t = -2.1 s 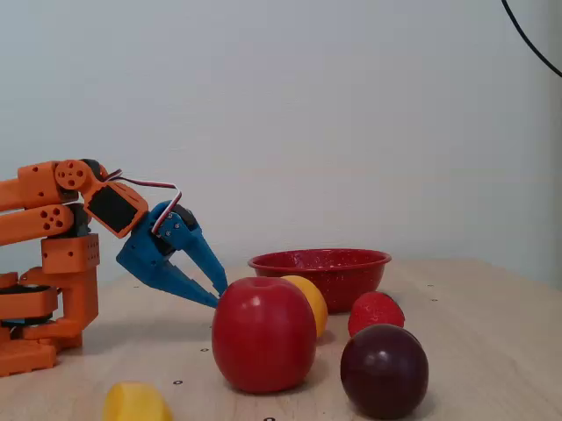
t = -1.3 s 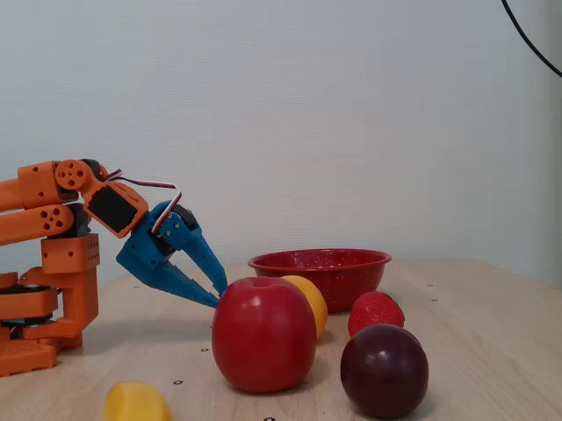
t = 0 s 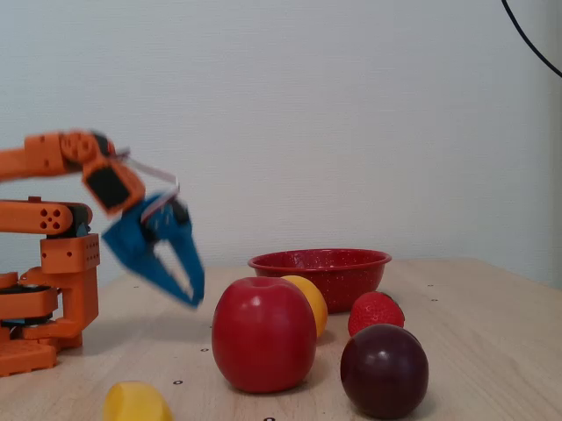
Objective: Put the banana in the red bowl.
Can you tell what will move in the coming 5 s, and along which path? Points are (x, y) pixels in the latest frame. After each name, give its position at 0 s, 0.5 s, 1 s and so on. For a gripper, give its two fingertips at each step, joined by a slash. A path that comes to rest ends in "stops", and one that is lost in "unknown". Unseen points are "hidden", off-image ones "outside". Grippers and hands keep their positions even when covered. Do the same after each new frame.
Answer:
blue gripper: (194, 306)/(200, 300) (172, 233)/(178, 226) (147, 252)/(157, 246) (123, 271)/(135, 266) (96, 296)/(125, 290) (60, 348)/(161, 332) (25, 400)/(198, 374) (17, 419)/(244, 361) (27, 419)/(261, 380) (43, 419)/(285, 410) (49, 419)/(294, 413)

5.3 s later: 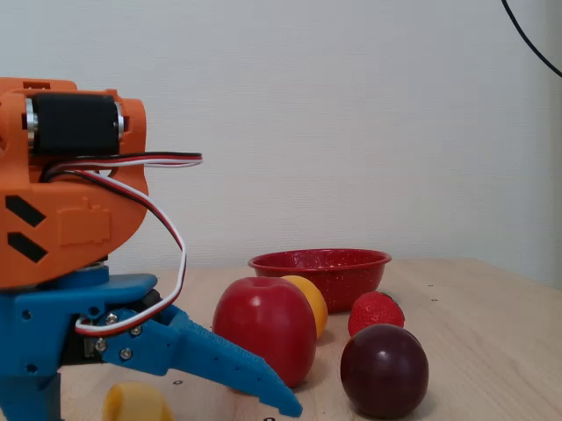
yellow banana: (138, 412) (138, 412) (138, 412) (133, 413) (129, 414) (139, 366) (159, 285) (179, 205) (226, 186) (279, 183) (291, 207)
blue gripper: (53, 419)/(299, 414) (56, 419)/(259, 419) (70, 419)/(246, 419) (72, 419)/(224, 419) (74, 419)/(202, 419) (98, 378)/(205, 376) (137, 306)/(225, 301) (176, 234)/(245, 226) (225, 213)/(274, 201) (277, 204)/(306, 189) (288, 227)/(313, 211)

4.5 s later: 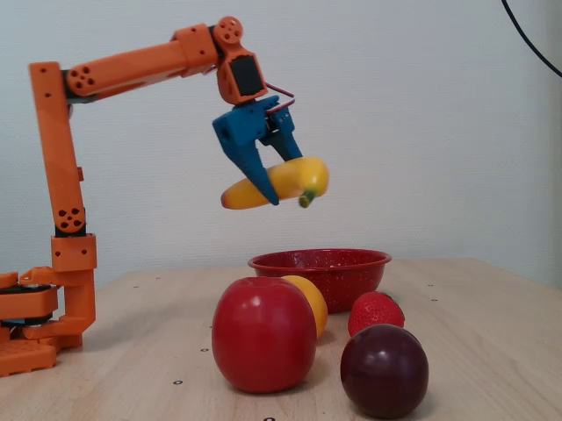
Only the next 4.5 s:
yellow banana: (279, 183) (291, 207) (296, 228) (288, 244) (285, 249) stops
blue gripper: (277, 204)/(306, 189) (288, 227)/(313, 211) (293, 242)/(321, 224) (291, 245)/(329, 224) (288, 232)/(318, 216) (286, 209)/(293, 203) (259, 227)/(266, 221) (232, 246)/(238, 238) (237, 269)/(240, 260) (249, 273)/(251, 263)

